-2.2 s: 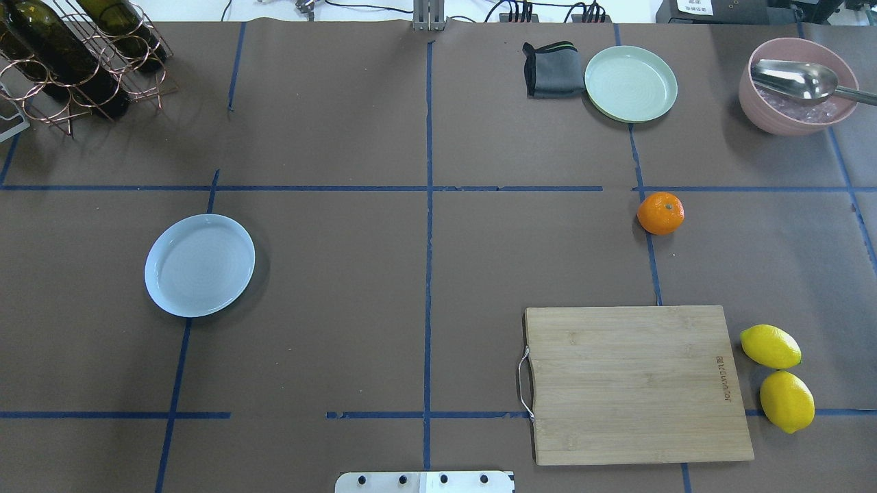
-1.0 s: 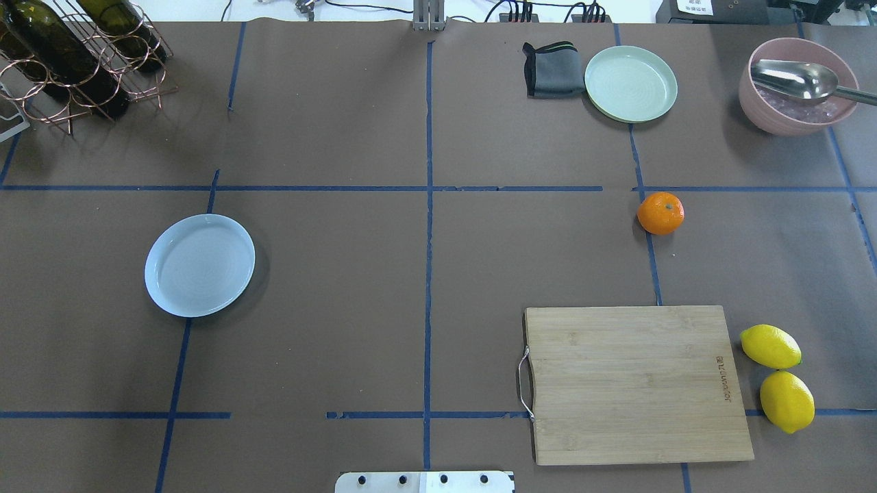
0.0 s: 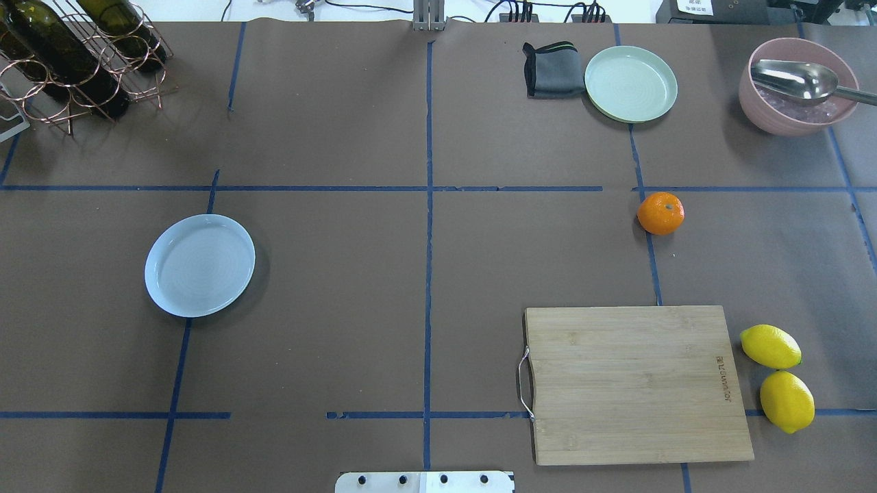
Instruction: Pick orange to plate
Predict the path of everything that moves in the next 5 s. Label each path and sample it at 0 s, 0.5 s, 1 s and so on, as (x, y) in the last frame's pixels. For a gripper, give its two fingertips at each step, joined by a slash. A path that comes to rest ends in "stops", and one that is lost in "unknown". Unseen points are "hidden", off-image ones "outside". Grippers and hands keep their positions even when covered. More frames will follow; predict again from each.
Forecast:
light blue plate: (200, 264) (200, 264) (200, 264) (200, 264) (203, 260) (223, 245) (285, 225) (408, 217) (441, 234) (437, 223) (433, 221)
robot's left gripper: outside (39, 209)/(79, 222) (97, 246)/(141, 249) (118, 252)/(160, 255) (151, 246)/(173, 247) (170, 242)/(171, 242) (234, 213)/(235, 213) (357, 212)/(358, 212) (394, 231)/(395, 231) (389, 221)/(390, 220) (378, 218)/(382, 218)

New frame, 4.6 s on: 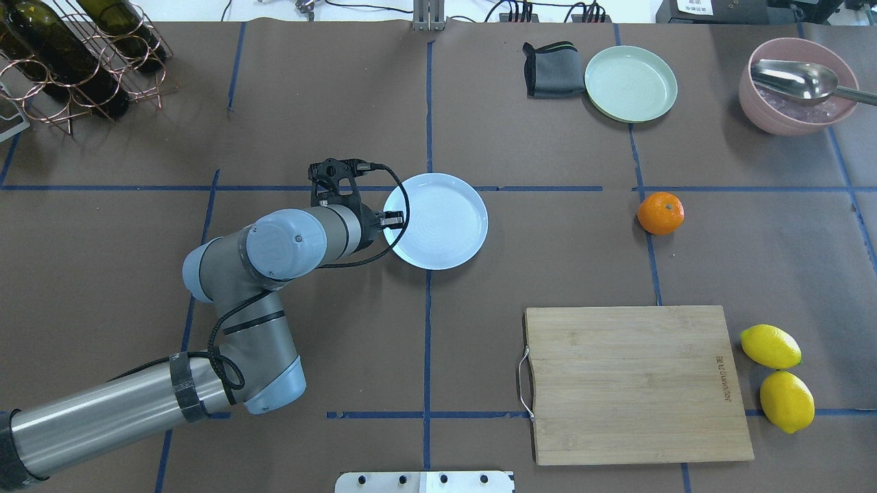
robot's left gripper: (387, 218)/(388, 218) (373, 219)/(384, 218) (323, 199)/(365, 202) (170, 114)/(221, 138) outside outside outside stops
robot's right gripper: outside outside outside outside outside outside (788, 172)/(833, 154) (647, 173)/(694, 158) (623, 190)/(670, 175) (635, 203)/(681, 188) (634, 216)/(680, 200)

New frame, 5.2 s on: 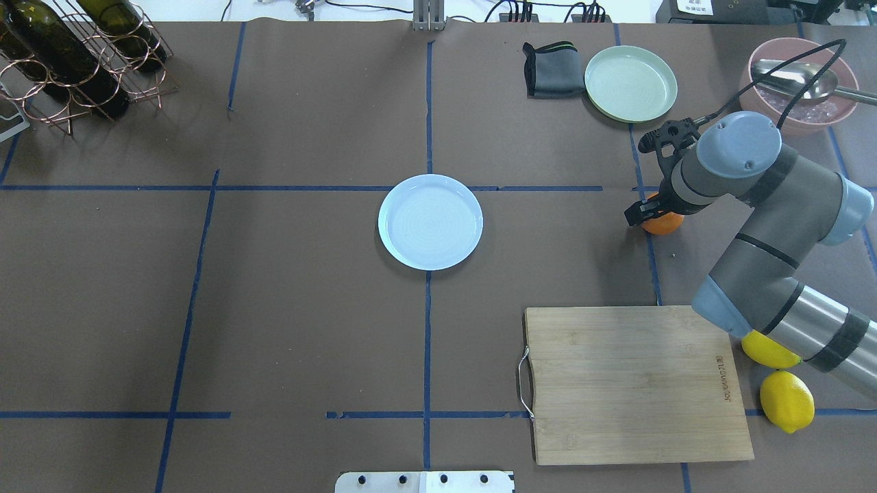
orange: (660, 214) (647, 208) (578, 198) (479, 203) (428, 213) (430, 216) stops
robot's right gripper: (636, 220)/(681, 203) (632, 220)/(669, 206) (558, 203)/(596, 193) (443, 203)/(484, 198) (407, 221)/(446, 217) (414, 225)/(452, 220) (409, 218)/(456, 212) (447, 152)/(498, 143) (598, 90)/(648, 75) (759, 84)/(813, 71) outside

